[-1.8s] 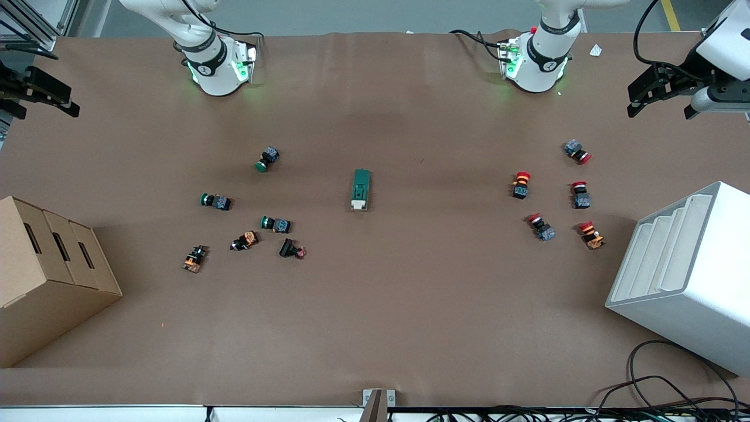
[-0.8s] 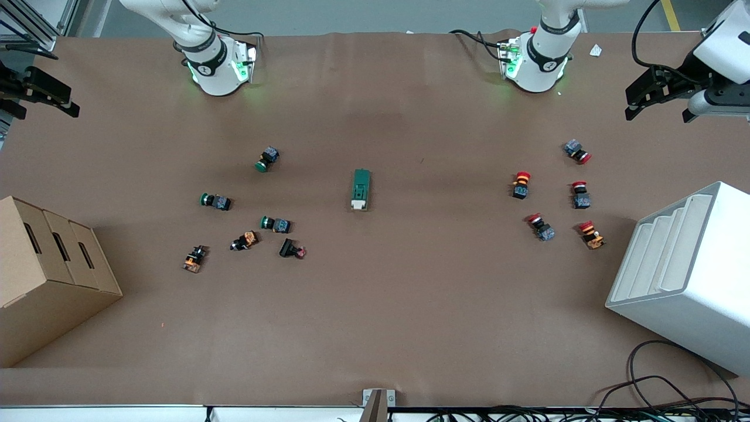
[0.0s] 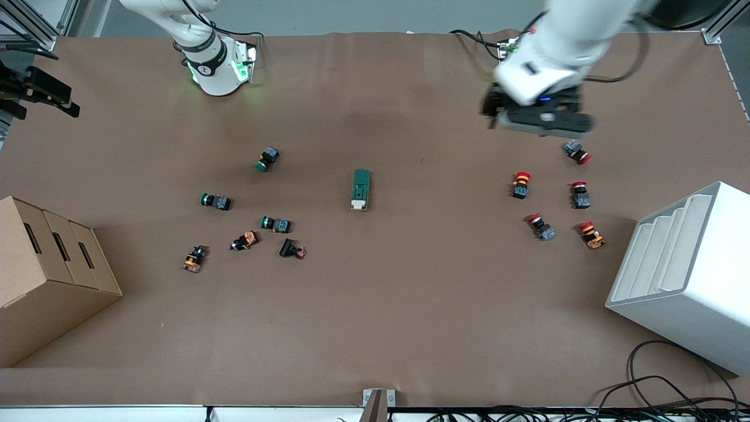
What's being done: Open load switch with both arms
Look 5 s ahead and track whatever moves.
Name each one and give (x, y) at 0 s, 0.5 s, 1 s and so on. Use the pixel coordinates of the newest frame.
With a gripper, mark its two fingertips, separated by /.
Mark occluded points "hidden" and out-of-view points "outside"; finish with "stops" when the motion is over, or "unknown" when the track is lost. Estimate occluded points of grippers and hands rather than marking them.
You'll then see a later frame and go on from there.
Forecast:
robot's left gripper: (493, 126)/(541, 132) (390, 135)/(430, 135) (348, 143)/(382, 139) (338, 155)/(369, 151) (342, 163)/(372, 162) (348, 172)/(376, 172) stops
robot's right gripper: (27, 115)/(77, 112) (27, 115)/(77, 112) (27, 117)/(76, 115) (61, 171)/(104, 171) (72, 183)/(114, 189) (182, 187)/(213, 212) (278, 190)/(292, 222) (327, 188)/(334, 219) (342, 188)/(348, 218) (351, 184)/(357, 213) (352, 175)/(358, 204)

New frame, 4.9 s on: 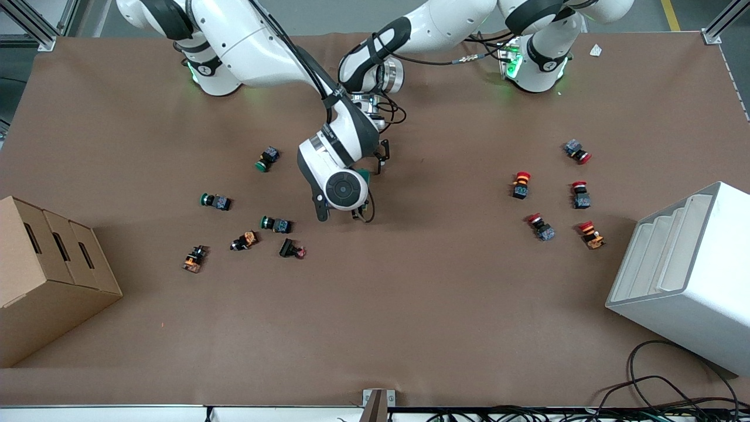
robot's left gripper: (351, 172)/(379, 174) (351, 172)/(379, 174) (351, 172)/(379, 174) (351, 172)/(379, 174) (351, 172)/(379, 174) (351, 172)/(379, 174) (351, 172)/(379, 174) (351, 172)/(379, 174) (352, 173)/(379, 174) (340, 165)/(369, 162) (349, 177)/(383, 168)
robot's right gripper: (352, 176)/(358, 205) (348, 165)/(355, 195) (351, 159)/(358, 189) (351, 153)/(358, 182) (354, 149)/(362, 178) (355, 149)/(363, 178) (355, 148)/(363, 177) (339, 165)/(352, 193) (236, 196)/(265, 219) (119, 212)/(160, 219) (48, 209)/(92, 212)

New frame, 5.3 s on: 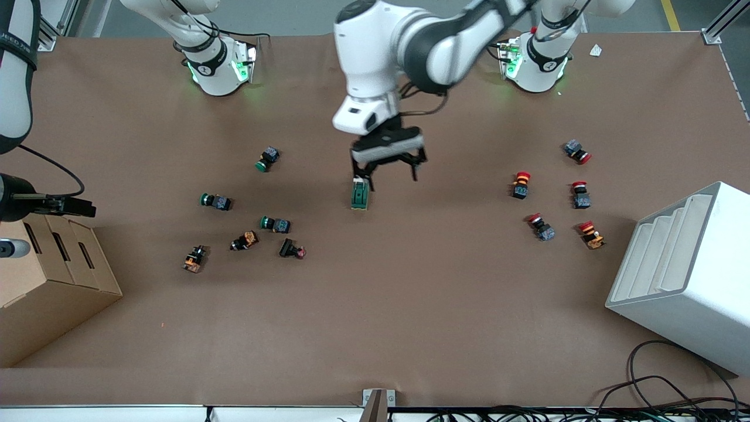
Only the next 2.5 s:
robot's left gripper: (373, 189)/(411, 179) (448, 224)/(489, 212) (536, 236)/(583, 228) (614, 202)/(666, 203) (630, 161)/(682, 162) (638, 134)/(687, 138)
robot's right gripper: (47, 210)/(92, 212) (44, 189)/(90, 190) (34, 160)/(82, 162) (29, 125)/(78, 126) (30, 119)/(81, 120) (33, 119)/(82, 121)

